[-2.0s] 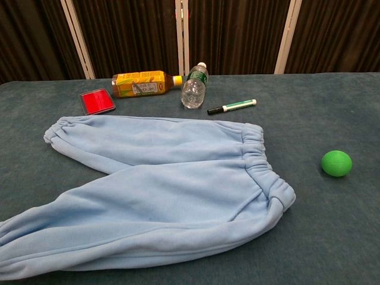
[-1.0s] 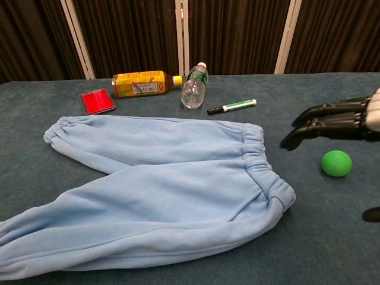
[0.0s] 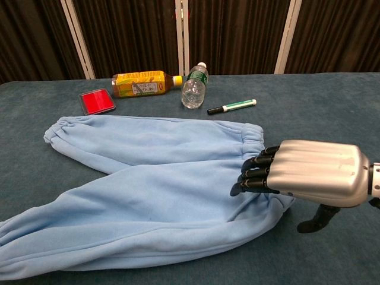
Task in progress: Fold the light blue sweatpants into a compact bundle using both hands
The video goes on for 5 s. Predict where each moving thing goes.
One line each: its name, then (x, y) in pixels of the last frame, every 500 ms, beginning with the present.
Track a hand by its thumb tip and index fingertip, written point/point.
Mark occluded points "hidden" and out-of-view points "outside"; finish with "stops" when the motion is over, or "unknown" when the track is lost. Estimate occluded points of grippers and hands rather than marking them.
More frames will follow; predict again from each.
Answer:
light blue sweatpants: (151, 192) (152, 191) (152, 194) (151, 194) (151, 193) (153, 190) (154, 181) (147, 161) (152, 143) (152, 138) (152, 140)
left robot hand: outside outside outside (0, 252)/(15, 228) (0, 267)/(21, 245) (2, 256)/(26, 240) (7, 220)/(21, 213) (17, 148)/(24, 138) (34, 107)/(23, 97) (51, 102)/(39, 91) (52, 106)/(47, 87)
right robot hand: (299, 229)/(232, 194) (280, 218)/(268, 205) (275, 213)/(271, 198) (273, 209)/(270, 194) (273, 208)/(271, 193) (273, 205)/(271, 191) (270, 192)/(269, 179) (258, 155)/(259, 144) (243, 131)/(244, 119) (233, 127)/(233, 116) (230, 128)/(224, 107)

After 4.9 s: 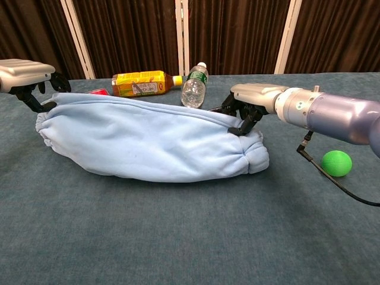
light blue sweatpants: (151, 138) (154, 144) (154, 144) (154, 144) (154, 144) (154, 144) (152, 144) (165, 149) (237, 171) (254, 180) (227, 182)
green ball: (337, 163) (337, 163) (337, 163) (337, 163) (337, 163) (337, 163) (337, 163) (337, 163) hidden (347, 169) (339, 167)
left robot hand: (55, 105)/(43, 92) (44, 112)/(64, 66) (9, 99)/(21, 51) outside outside outside outside outside outside outside outside
right robot hand: (229, 130)/(227, 116) (236, 122)/(211, 71) (292, 139)/(241, 81) (293, 173)/(231, 125) (266, 179)/(208, 144) (254, 167)/(208, 141) (243, 157)/(214, 144) (261, 158)/(234, 148) (346, 176)/(330, 167) (354, 160)/(323, 154) (263, 143)/(226, 140)

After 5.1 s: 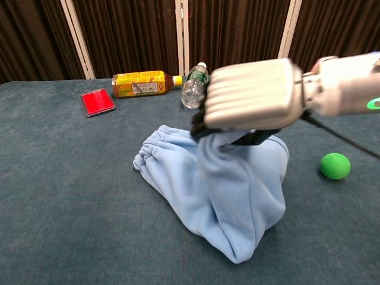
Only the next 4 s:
light blue sweatpants: (218, 182) (213, 177) (213, 177) (213, 177) (209, 177) (202, 178) (201, 179) (207, 177) (207, 177)
right robot hand: (229, 142)/(195, 140) (213, 125)/(132, 88) (244, 90)/(200, 60) (269, 111)/(230, 102) (209, 121)/(175, 122) (180, 142)/(149, 146) (181, 141)/(150, 143) (254, 79)/(214, 65) outside

